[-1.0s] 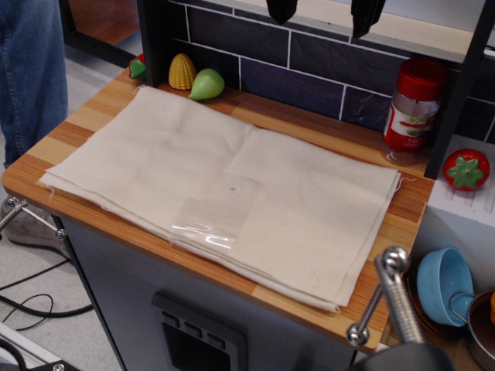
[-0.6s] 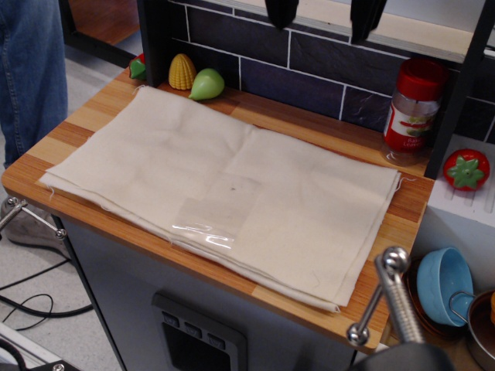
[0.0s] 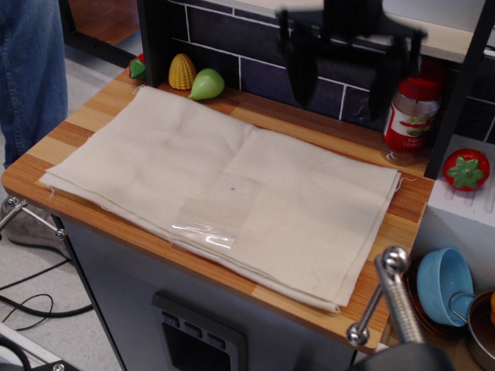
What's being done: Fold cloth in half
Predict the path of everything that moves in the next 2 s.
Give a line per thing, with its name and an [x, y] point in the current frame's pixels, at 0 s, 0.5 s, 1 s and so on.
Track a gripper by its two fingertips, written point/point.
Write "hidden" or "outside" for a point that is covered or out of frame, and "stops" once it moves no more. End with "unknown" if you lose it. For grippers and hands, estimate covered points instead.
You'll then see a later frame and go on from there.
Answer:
cream fabric cloth: [229, 193] [229, 193] [229, 193] [236, 196] [213, 192]
black robot gripper: [302, 107]/[376, 121] [325, 197]/[393, 216] [331, 232]/[392, 254] [358, 237]/[382, 246] [333, 221]/[348, 227]

